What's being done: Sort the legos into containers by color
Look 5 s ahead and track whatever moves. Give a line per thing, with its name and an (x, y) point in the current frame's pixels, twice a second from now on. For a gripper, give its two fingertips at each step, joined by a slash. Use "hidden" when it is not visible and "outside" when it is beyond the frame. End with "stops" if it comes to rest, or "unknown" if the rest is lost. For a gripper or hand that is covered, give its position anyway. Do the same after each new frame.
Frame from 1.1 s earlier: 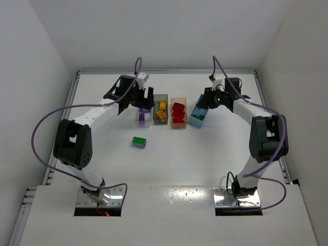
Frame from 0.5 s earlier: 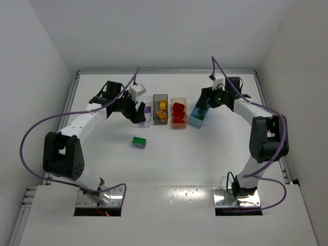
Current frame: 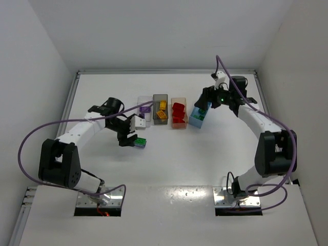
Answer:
green lego brick: (139, 141) (139, 141) (142, 136) (148, 125) (154, 113) (154, 113) (154, 113) (147, 103) (130, 82) (124, 87) (132, 93)
purple lego with blue flower print: (139, 144) (139, 144) (142, 140) (150, 129) (159, 116) (159, 116) (159, 117) (161, 119) (158, 119) (143, 111) (144, 115)
robot's left gripper: (135, 133)/(135, 146) (142, 136)/(140, 149) (142, 139)/(141, 145) (150, 125)/(151, 128) (156, 111)/(157, 113) (157, 111)/(157, 113) (156, 112)/(156, 114) (156, 110)/(156, 112) (128, 78)/(131, 80) (123, 86)/(127, 89) (126, 91)/(130, 93)
robot's right gripper: (195, 104)/(206, 100) (196, 106)/(206, 101) (196, 107)/(207, 103) (185, 118)/(191, 114) (171, 123)/(173, 118) (162, 121)/(162, 115) (157, 120)/(157, 117) (160, 121)/(160, 118) (158, 122)/(159, 119) (144, 112)/(146, 110) (140, 115)/(147, 107)

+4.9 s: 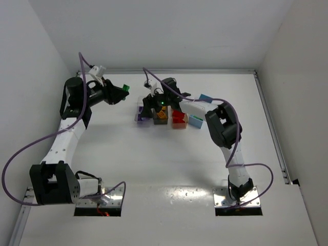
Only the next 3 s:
green lego brick: (125, 92) (155, 97) (181, 101) (198, 105) (201, 111) stops
robot's left gripper: (124, 90)/(128, 92) (155, 98)/(158, 100) (191, 99)/(194, 102) (198, 105)/(201, 107) (197, 102)/(206, 107) (146, 83)/(159, 88) unknown
robot's right gripper: (141, 115)/(147, 108) (174, 91)/(187, 82) (217, 109)/(234, 105) (223, 115)/(241, 113) (222, 114)/(239, 113) (213, 112)/(228, 111) unknown

